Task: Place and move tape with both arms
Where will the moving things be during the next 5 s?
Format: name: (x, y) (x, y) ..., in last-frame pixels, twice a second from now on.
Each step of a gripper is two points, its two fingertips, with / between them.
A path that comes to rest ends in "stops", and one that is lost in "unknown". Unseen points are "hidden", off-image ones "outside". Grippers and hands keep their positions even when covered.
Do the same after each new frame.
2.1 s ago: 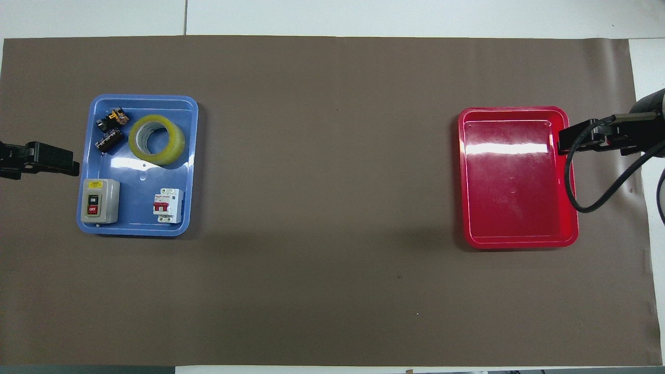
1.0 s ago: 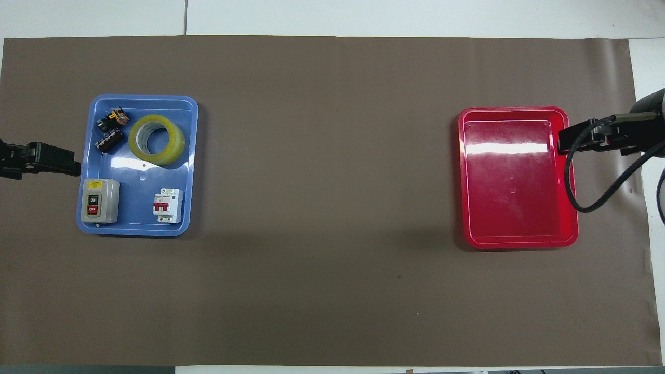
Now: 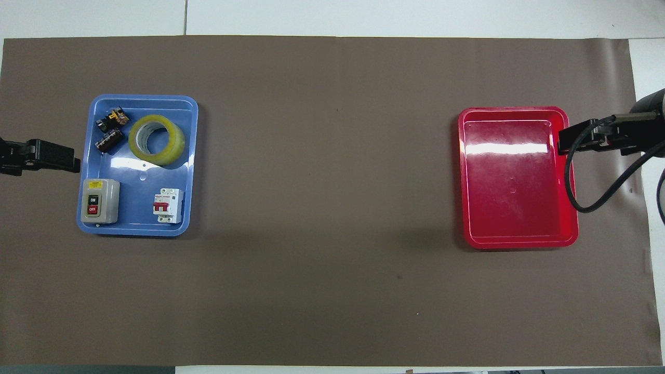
yellow tape roll: (157, 140) (157, 140) (157, 140) (157, 140) (157, 140) (157, 143) (147, 146) (182, 150) (272, 161) (297, 167) (309, 175)
robot's left gripper: (73, 164)/(18, 167) (103, 145)/(54, 148) (140, 135)/(99, 137) (149, 134)/(111, 136) (151, 136)/(115, 139) (146, 141)/(128, 142) (131, 147)/(122, 148) (165, 150)/(156, 151) (260, 161)/(251, 162) (281, 165)/(273, 166) (292, 172)/(284, 173)

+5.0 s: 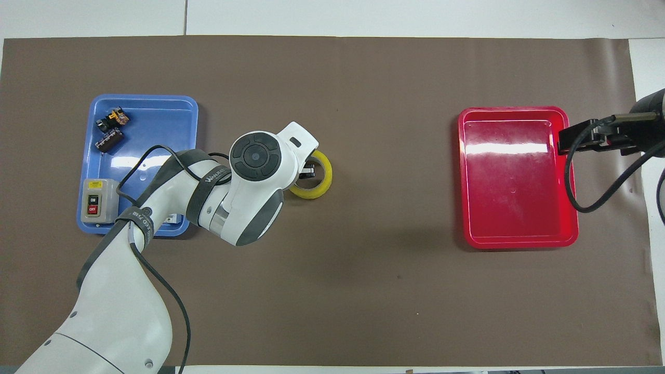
yellow tape roll: (309, 175) (309, 175) (309, 175) (309, 175) (309, 175) (309, 175) (309, 175) (309, 175) (309, 175) (309, 178) (326, 158)
robot's left gripper: (292, 172)/(283, 173) (304, 173)/(280, 176) (302, 162)/(264, 168) (229, 145)/(187, 151) (135, 150)/(88, 154) (88, 152)/(37, 158) (65, 153)/(13, 160) (70, 154)/(18, 160) (84, 154)/(31, 159) stops
robot's right gripper: (623, 147)/(563, 148) (623, 147)/(563, 148) (620, 146)/(560, 146) (566, 140)/(509, 143) (412, 136)/(365, 141) (341, 156)/(301, 161) (347, 163)/(312, 170) (348, 165)/(313, 174) (346, 170)/(313, 178) (335, 173)/(324, 176) (345, 160)/(336, 162)

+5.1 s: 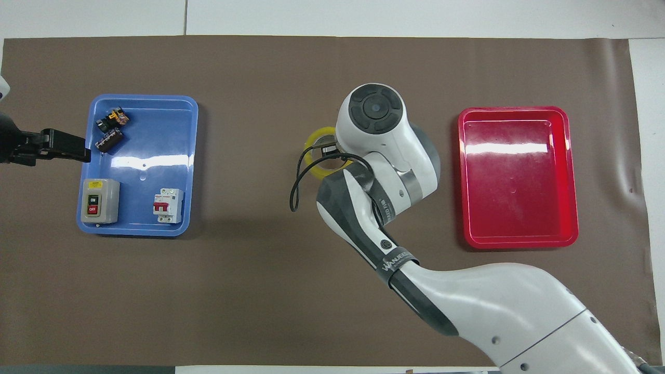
yellow tape roll: (330, 153) (430, 123) (499, 137) (522, 163) (517, 176) (513, 178) stops
robot's right gripper: (355, 152)/(346, 154) (454, 119)/(444, 120) (536, 130)/(526, 132) (544, 164)/(536, 167) (537, 171)/(528, 173) (533, 172)/(525, 175) (554, 158)/(520, 165) (573, 134)/(527, 132) (638, 131)/(578, 128) (643, 158)/(582, 154) (634, 167)/(573, 161)

